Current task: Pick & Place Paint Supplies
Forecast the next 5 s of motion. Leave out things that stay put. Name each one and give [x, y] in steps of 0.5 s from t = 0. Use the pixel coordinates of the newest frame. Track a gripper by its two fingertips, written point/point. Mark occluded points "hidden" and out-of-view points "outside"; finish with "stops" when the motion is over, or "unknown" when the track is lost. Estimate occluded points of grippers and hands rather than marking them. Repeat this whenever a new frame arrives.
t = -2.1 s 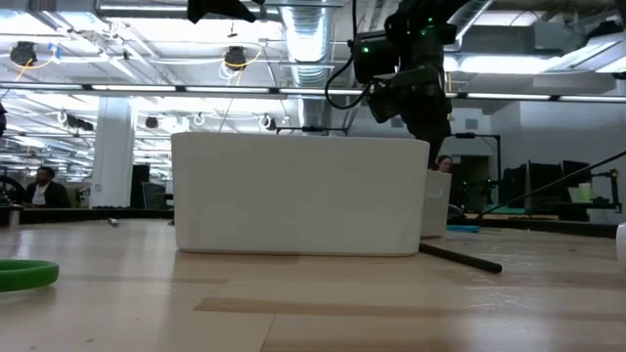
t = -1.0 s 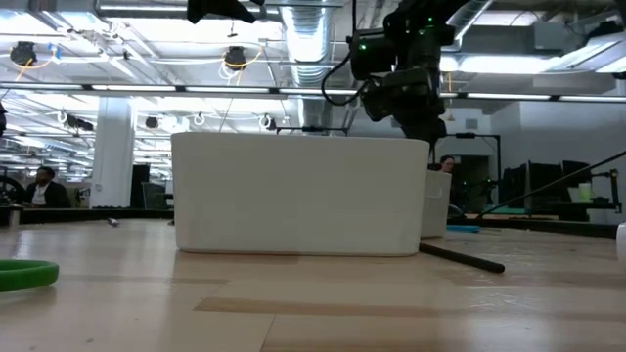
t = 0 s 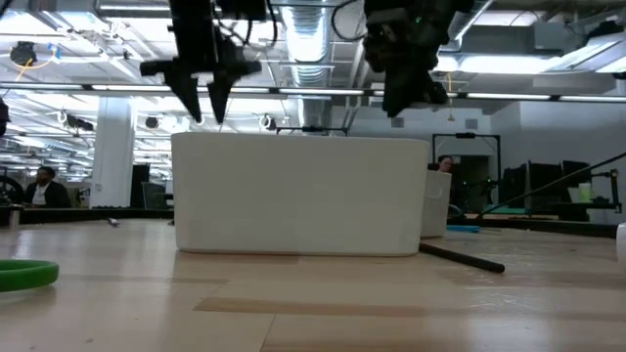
thin paintbrush with wide dark bristles: [175, 222] [175, 222] [175, 222] [175, 222] [175, 222] [175, 222] hidden hidden hidden [280, 72] [290, 40]
robot's left gripper: [200, 124]/[219, 125] [172, 180]/[190, 186] [172, 204]/[189, 205] [173, 213]/[189, 213] [173, 225]/[189, 227] [174, 227]/[184, 228] [180, 224]/[181, 224] [198, 190]/[198, 190] [231, 127]/[232, 127] [278, 60]/[278, 60] [293, 19]/[293, 19]
robot's right gripper: [385, 113]/[389, 117] [386, 93]/[390, 98] [384, 89]/[389, 95] [384, 89]/[389, 95] [384, 89]/[389, 95] [385, 89]/[390, 95] [385, 88]/[389, 94] [380, 87]/[385, 93] [381, 87]/[386, 93] [352, 72]/[356, 78] [308, 16]/[313, 32]

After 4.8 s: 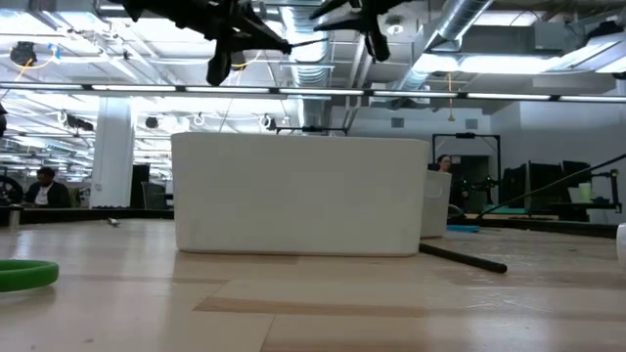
thin paintbrush with wide dark bristles: [289, 46] [293, 31] [297, 17] [312, 25] [335, 49] [357, 73] [373, 88] [378, 99] [362, 101] hidden hidden
robot's left gripper: [286, 45]/[286, 45] [295, 8]/[295, 8] [295, 8]/[295, 8] [295, 12]/[295, 10] [279, 9]/outside [251, 13]/outside [251, 21]/[255, 5] [251, 22]/[255, 7] [247, 20]/[250, 5] [220, 7]/outside [222, 14]/outside
robot's right gripper: [310, 22]/[314, 31] outside/[306, 16] outside/[305, 11] [303, 4]/[303, 5] [312, 28]/[312, 29] [351, 78]/[351, 78] [369, 89]/[369, 89] [383, 110]/[383, 110] [356, 118]/[356, 118] [374, 162]/[374, 162] [383, 186]/[383, 186]

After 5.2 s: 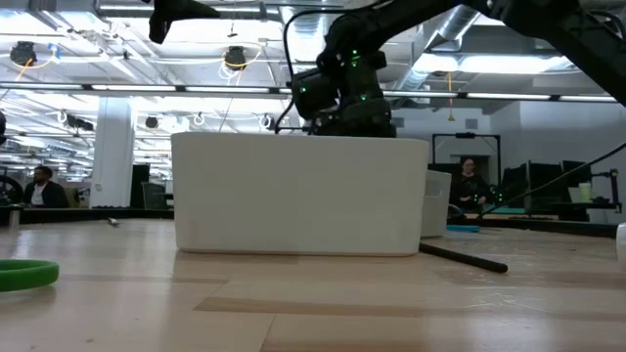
robot's left gripper: [222, 15]/outside [222, 15]/outside [222, 14]/outside [222, 14]/outside [222, 15]/outside [222, 15]/outside [211, 38]/[216, 24] [146, 109]/[160, 102] [132, 153]/[150, 151] [114, 189]/[134, 191] [107, 207]/[126, 211]
robot's right gripper: [385, 194]/[385, 194] [384, 201]/[384, 201] [383, 200]/[383, 201] [382, 192]/[383, 194] [358, 120]/[360, 125] [342, 74]/[345, 79] stops

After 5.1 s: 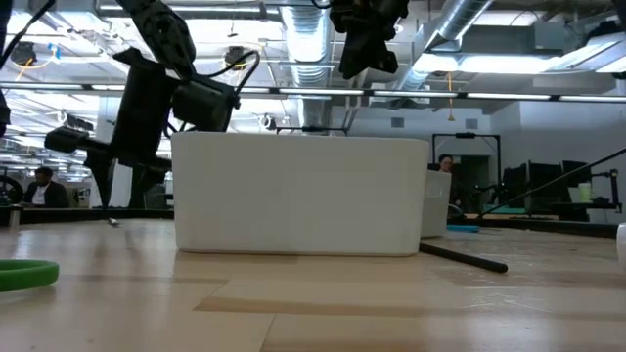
dark paintbrush with silver ferrule: [112, 222] [113, 222] [113, 222] [113, 222] [135, 205] hidden [257, 59] [277, 18] [291, 3] hidden hidden
robot's left gripper: [107, 210]/[126, 213] [103, 229]/[117, 231] [109, 230]/[118, 230] [117, 226]/[118, 226] [153, 185]/[153, 185] [219, 113]/[219, 113] [247, 62]/[247, 62] [257, 11]/[257, 11] outside outside outside
robot's right gripper: [341, 74]/[344, 79] [343, 74]/[346, 80] [343, 74]/[346, 79] [342, 74]/[345, 79] [344, 78]/[348, 83] [351, 87]/[354, 91] [330, 45]/[330, 51] outside outside stops

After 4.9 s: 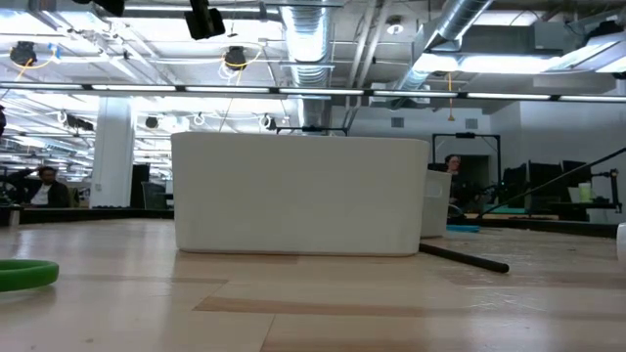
dark paintbrush with silver ferrule: hidden hidden hidden hidden [356, 60] [354, 94] hidden hidden hidden hidden hidden
robot's left gripper: outside outside outside outside outside [235, 5]/outside [236, 24]/[235, 8] stops
robot's right gripper: outside outside outside outside [380, 52]/[379, 54] [374, 106]/[375, 107] [380, 156]/[381, 158] [382, 169]/[383, 170] [382, 171]/[383, 172] [382, 170]/[384, 173] [378, 166]/[381, 169]

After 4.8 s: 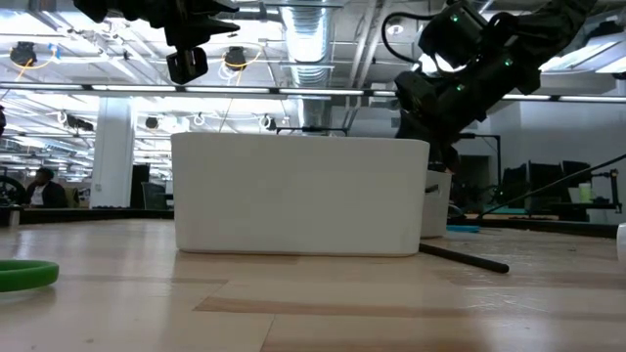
black paintbrush with light bristles: [458, 256] [458, 256] [458, 256] [458, 256] [458, 256] [458, 256] [458, 256] [458, 256] [470, 255] [509, 255] [519, 255]
robot's left gripper: [238, 27]/[237, 12] [238, 27]/[237, 12] [244, 35]/[243, 22] [247, 40]/[246, 27] [241, 28]/[239, 15] stops
robot's right gripper: [379, 167]/[382, 170] [375, 128]/[377, 133] [465, 63]/[469, 74] [465, 104]/[476, 118] [456, 218]/[467, 228] [470, 233]/[481, 242] [473, 234]/[483, 243] [471, 239]/[482, 248] [483, 249]/[493, 258] [513, 267]/[524, 274] [495, 172]/[505, 177]

